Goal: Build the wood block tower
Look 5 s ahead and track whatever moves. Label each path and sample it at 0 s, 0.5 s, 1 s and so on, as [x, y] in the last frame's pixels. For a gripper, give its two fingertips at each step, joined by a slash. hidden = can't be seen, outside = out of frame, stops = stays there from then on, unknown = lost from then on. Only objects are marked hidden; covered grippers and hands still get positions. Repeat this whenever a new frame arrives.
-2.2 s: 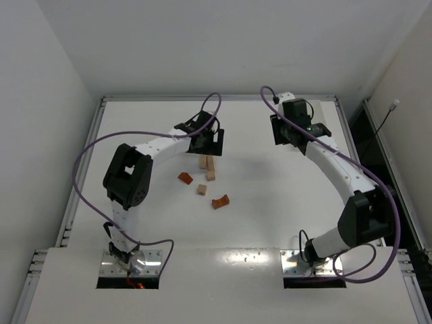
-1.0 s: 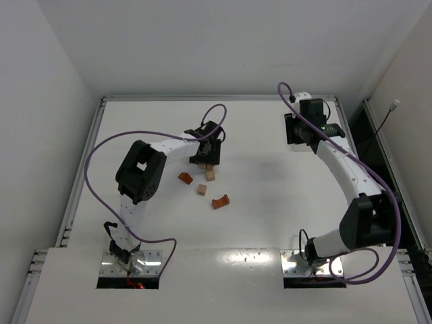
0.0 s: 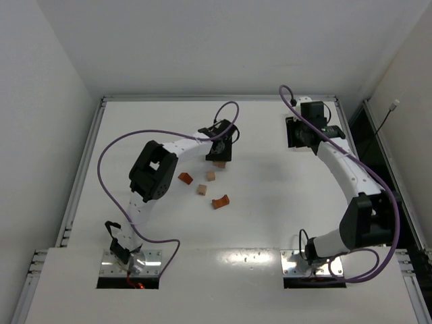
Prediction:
robot's left gripper: [218, 161]/[227, 161] [218, 169]/[227, 169] [219, 170]/[234, 170] [217, 169]/[233, 170] [217, 169]/[233, 171] [218, 167]/[233, 169] [219, 164]/[229, 165] [215, 162]/[233, 164] [214, 144]/[233, 147] [143, 124]/[164, 120] [115, 137]/[135, 130]
robot's right gripper: [290, 141]/[296, 140] [289, 141]/[296, 140] [289, 142]/[296, 141] [287, 145]/[294, 144] [289, 145]/[295, 144] [289, 146]/[295, 145] [289, 146]/[295, 145] [289, 146]/[295, 145] [283, 156]/[291, 154] [246, 161]/[246, 160] [229, 181]/[229, 181]

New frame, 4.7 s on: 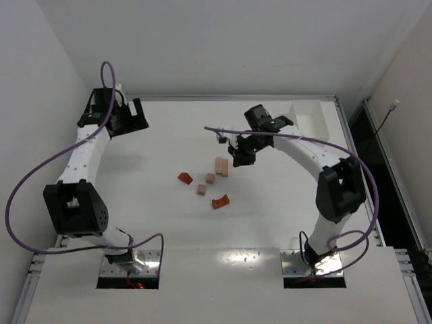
robot's left gripper: [129, 130]/[149, 125] [118, 143]/[138, 135] [121, 147]/[140, 140] [122, 146]/[141, 138] [123, 147]/[142, 139] [124, 145]/[143, 137] [125, 145]/[143, 137] [126, 145]/[144, 136] [127, 144]/[144, 136] [122, 145]/[141, 136] [119, 145]/[139, 136]
robot's right gripper: [233, 166]/[233, 166] [229, 182]/[229, 181] [225, 183]/[225, 182] [223, 182]/[222, 182] [223, 181]/[222, 180] [224, 182]/[224, 178] [225, 182]/[224, 177] [225, 184]/[224, 178] [228, 182]/[228, 182] [209, 156]/[210, 150] [213, 171]/[214, 163]

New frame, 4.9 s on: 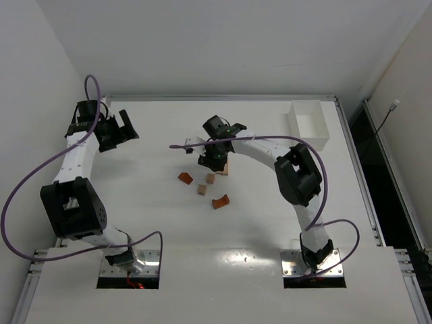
small light wood cube: [211, 178] [211, 178] [211, 178] hidden hidden [210, 173] [208, 160] hidden [223, 149] [224, 151] [223, 155]
robot's left gripper: [119, 145]/[139, 136] [119, 145]/[139, 136] [120, 145]/[139, 136] [120, 145]/[139, 136] [120, 145]/[140, 137] [122, 147]/[141, 138] [118, 146]/[138, 137] [109, 145]/[130, 134] [105, 151]/[127, 139] stops
robot's right gripper: [213, 170]/[214, 163] [212, 176]/[212, 166] [210, 181]/[210, 171] [211, 184]/[211, 175] [210, 183]/[210, 174] [209, 179]/[209, 175] [208, 172]/[209, 168] [217, 144]/[221, 142] [220, 145]/[225, 145] [220, 150]/[225, 150] [220, 156]/[225, 156]

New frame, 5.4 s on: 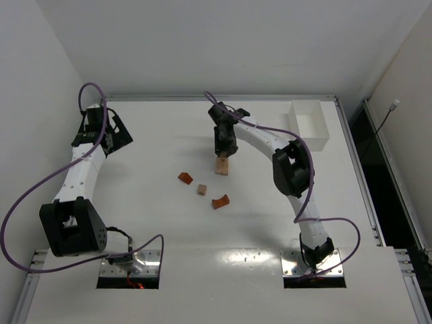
robot's left gripper: [106, 152]/[127, 141] [106, 152]/[128, 141] [106, 153]/[128, 141] [106, 153]/[128, 141] [108, 153]/[130, 142] [103, 153]/[125, 143] [97, 159]/[118, 148] [96, 159]/[118, 148] [98, 160]/[120, 150] stops
robot's right gripper: [220, 156]/[224, 156] [220, 157]/[225, 157] [220, 157]/[224, 157] [218, 157]/[227, 156] [217, 156]/[225, 149] [212, 194]/[211, 185] [198, 196]/[197, 188] [198, 193]/[198, 185] [198, 186]/[198, 184] [198, 188]/[199, 177] [202, 196]/[202, 185]

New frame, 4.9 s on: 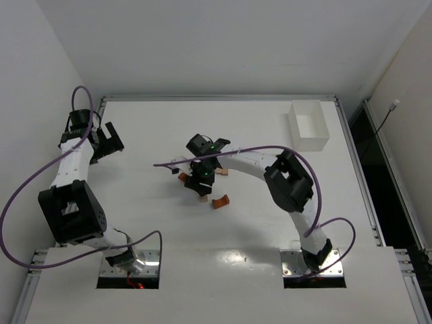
small light wood cube: [203, 197] [203, 197] [203, 197] [203, 197] hidden hidden hidden [224, 163] [224, 165] stops
robot's right gripper: [201, 195]/[201, 184] [199, 194]/[200, 183] [207, 202]/[206, 191] [205, 202]/[204, 191] [203, 203]/[202, 193] [204, 200]/[203, 196] [207, 170]/[210, 166] [219, 162]/[224, 161] [217, 164]/[222, 164] stops

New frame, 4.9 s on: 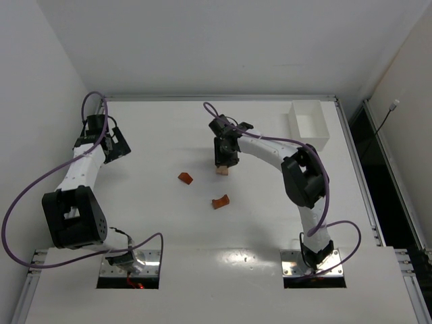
robot's left gripper: [103, 164]/[125, 154] [104, 163]/[125, 153] [105, 164]/[126, 154] [106, 162]/[128, 151] [107, 162]/[129, 152] [107, 162]/[129, 152] [109, 161]/[131, 151] [114, 164]/[137, 156] [115, 158]/[138, 151] stops
robot's right gripper: [219, 167]/[224, 167] [219, 169]/[224, 169] [218, 169]/[223, 169] [219, 166]/[224, 165] [219, 167]/[224, 167] [216, 168]/[226, 168] [217, 163]/[230, 160] [235, 183]/[236, 168] [231, 213]/[222, 201] [222, 206]/[214, 196] [219, 208]/[212, 197]

